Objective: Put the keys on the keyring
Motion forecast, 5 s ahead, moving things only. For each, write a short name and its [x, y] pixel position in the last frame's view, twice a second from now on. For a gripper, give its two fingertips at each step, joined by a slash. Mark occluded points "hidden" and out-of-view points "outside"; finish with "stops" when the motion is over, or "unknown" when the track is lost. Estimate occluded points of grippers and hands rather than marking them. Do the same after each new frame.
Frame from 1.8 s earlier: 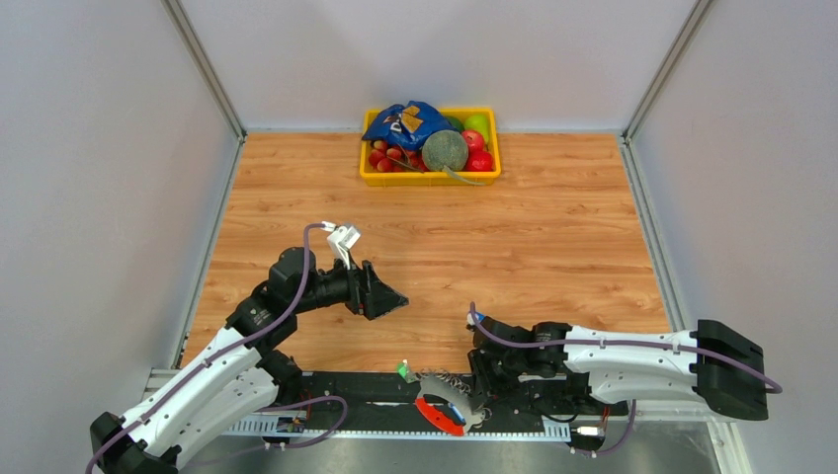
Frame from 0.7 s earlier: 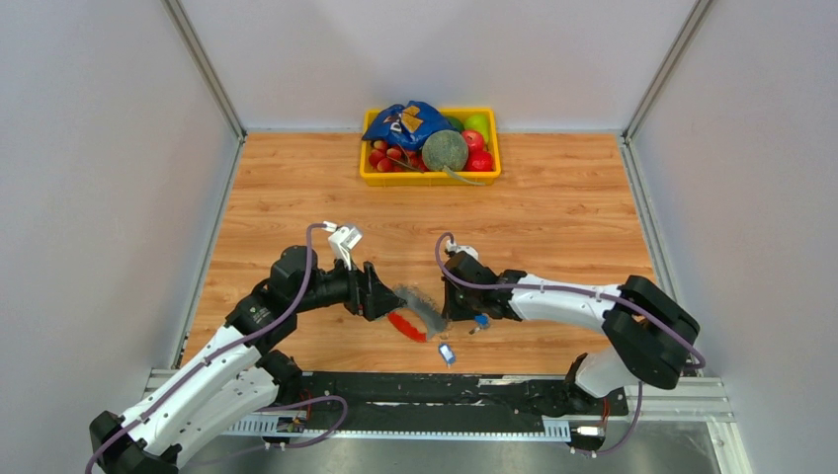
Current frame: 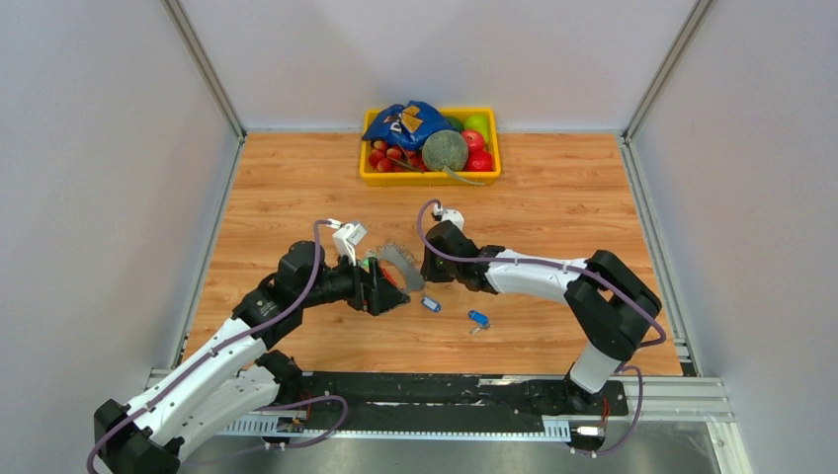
metal keyring holder with red handle: [398, 268] [398, 268] [398, 268] [398, 268] [398, 268] [398, 268] [400, 277] [404, 288] [420, 303] [433, 341] [442, 373]
robot's left gripper: [388, 288]/[408, 297] [392, 285]/[413, 293] [395, 284]/[415, 291] [387, 283]/[407, 293] [381, 286]/[402, 298] [381, 286]/[402, 298] [381, 287]/[402, 298] [378, 273]/[396, 290] [383, 263]/[394, 287] [389, 262]/[393, 288] [391, 275]/[390, 303]
robot's right gripper: [423, 270]/[429, 270] [439, 261]/[451, 259] [435, 276]/[447, 268] [432, 284]/[441, 273] [427, 288]/[432, 280] [428, 283]/[428, 283] [420, 280]/[420, 280] [418, 275]/[418, 275] [417, 279]/[417, 279] [425, 317]/[425, 317] [441, 351]/[441, 351]

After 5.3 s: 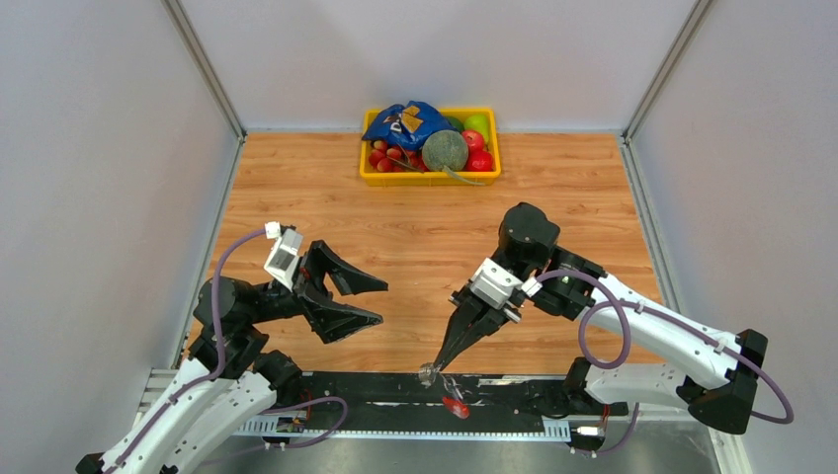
metal keyring holder with red handle: [446, 390] [389, 358] [375, 333] [379, 322] [385, 325] [381, 321] [377, 320] [378, 320] [382, 319] [386, 324] [383, 350]
robot's left gripper: [386, 284]/[382, 315] [371, 285]/[364, 323] [371, 283]/[366, 319] [371, 281]/[369, 310] [370, 280]/[368, 307] [369, 283]/[368, 304] [371, 285]/[370, 298] [374, 286]/[374, 287] [377, 283]/[377, 283] [379, 293]/[379, 293] [377, 322]/[377, 322]
robot's right gripper: [438, 367]/[438, 367] [389, 344]/[389, 344] [366, 305]/[366, 305] [374, 297]/[374, 297] [378, 297]/[378, 297] [374, 292]/[374, 292] [374, 291]/[374, 291] [374, 292]/[374, 292] [379, 292]/[379, 291] [418, 303]/[420, 275] [426, 310]/[433, 284]

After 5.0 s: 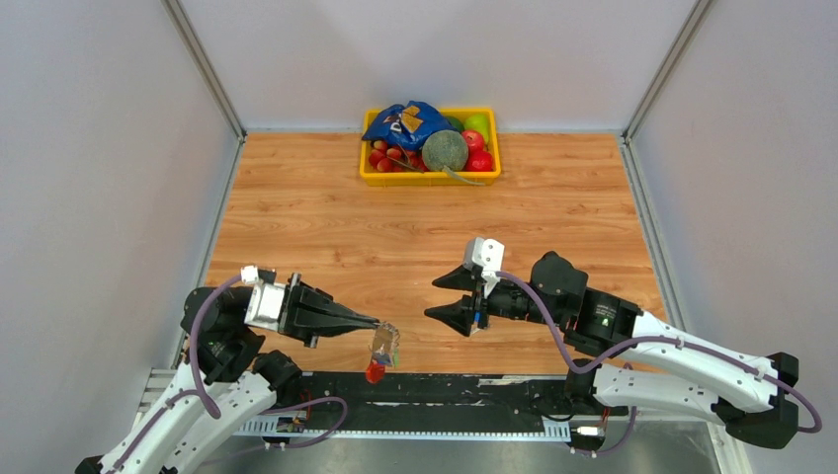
metal keyring holder with red handle: [382, 351] [388, 334] [394, 312] [382, 308] [381, 312] [385, 308] [391, 309] [389, 312] [383, 309] [387, 310] [390, 311]
robot's left gripper: [377, 322]/[377, 322] [383, 310]/[383, 310] [385, 283]/[385, 283] [378, 279]/[378, 279] [381, 284]/[381, 284] stops
robot's right gripper: [425, 311]/[432, 285] [437, 289]/[457, 265] [455, 289]/[476, 279] [479, 312]/[498, 309] [489, 317]/[505, 318] [482, 320]/[494, 320] [485, 321]/[490, 321] [484, 322]/[487, 322] [485, 327]/[487, 327] [484, 327]/[484, 327] [477, 311]/[477, 311]

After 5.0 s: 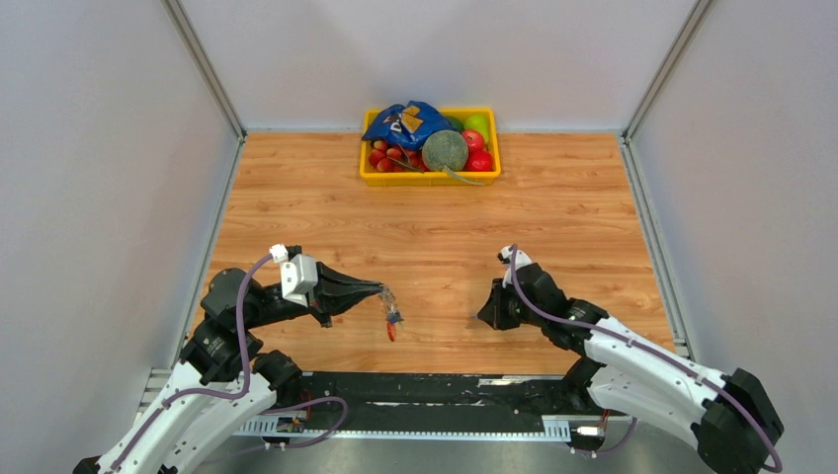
metal keyring holder with red handle: [390, 312] [387, 307] [382, 293] [382, 290] [384, 286] [381, 285] [381, 287] [380, 286] [379, 286] [379, 289] [377, 294]
key with blue tag: [479, 317] [468, 301] [439, 279] [413, 277] [388, 270] [381, 272] [384, 270] [383, 271] [379, 274] [377, 277] [375, 281]
robot's left gripper: [382, 286]/[382, 286] [382, 281]/[382, 281] [378, 267]/[378, 267] [375, 262]/[375, 262] [374, 261]/[374, 261] [373, 262]/[373, 262] [372, 262]/[372, 262] [372, 261]/[372, 261] [370, 261]/[370, 261] [370, 263]/[370, 263] [368, 269]/[368, 269]
robot's right gripper: [479, 315]/[479, 315] [468, 295]/[468, 295] [448, 273]/[448, 273] [414, 266]/[414, 266] [390, 263]/[390, 263] [383, 262]/[383, 262] [385, 259]/[385, 259] [386, 261]/[386, 261] [380, 268]/[380, 268] stops

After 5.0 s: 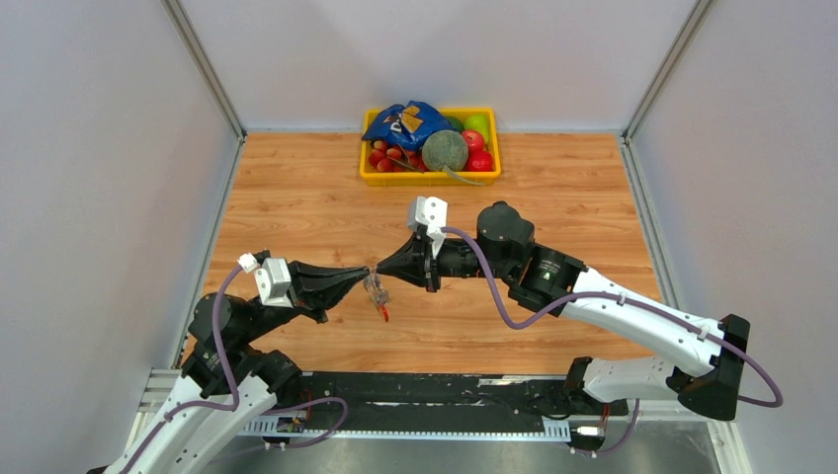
metal keyring holder with red handle: [377, 295] [377, 296] [371, 299] [372, 301] [373, 308] [373, 309] [371, 309] [373, 310] [373, 311] [380, 314] [390, 330]
key with blue tag: [375, 282] [375, 283] [372, 288] [372, 291] [373, 296] [372, 300] [371, 300] [371, 301] [373, 303] [382, 308] [391, 323]
robot's left gripper: [368, 269]/[368, 269] [366, 270]/[366, 270] [365, 270]/[365, 270] [364, 272]/[364, 272] [364, 278]/[364, 278] [366, 277]/[366, 277] [364, 277]/[364, 277] [364, 277]/[364, 277] [364, 278]/[364, 279] [360, 272]/[364, 294] [372, 289]/[375, 307]
robot's right gripper: [378, 267]/[378, 267] [376, 271]/[376, 271] [376, 282]/[378, 269] [390, 283]/[391, 263] [385, 281]/[385, 265] [376, 284]/[375, 272] [371, 285]/[370, 276] [368, 287]/[368, 283] [368, 283]/[368, 283] [382, 295]/[382, 295] [390, 307]/[390, 307]

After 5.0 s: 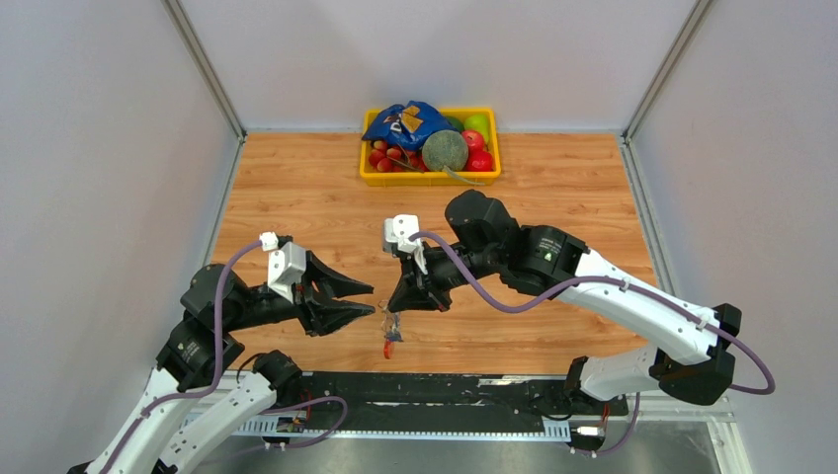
metal keyring holder with red handle: [390, 330] [388, 331] [387, 332] [385, 332] [384, 331] [382, 323] [382, 321] [378, 319] [375, 319] stops
key with blue tag: [392, 323] [390, 324] [388, 326] [386, 325] [386, 324] [383, 315] [381, 311] [377, 309] [374, 308] stops
robot's left gripper: [372, 289]/[375, 307] [376, 293]/[378, 309] [378, 296]/[379, 308] [379, 300]/[380, 303] [382, 302]/[382, 302] [378, 295]/[378, 295] [374, 290]/[374, 290] [370, 288]/[370, 288] stops
robot's right gripper: [390, 307]/[390, 307] [387, 308]/[387, 308] [384, 308]/[384, 308] [383, 308]/[383, 308] [385, 310]/[385, 308] [399, 305]/[398, 290] [389, 298]/[388, 285] [383, 295]/[383, 289] [379, 294]/[379, 294] stops

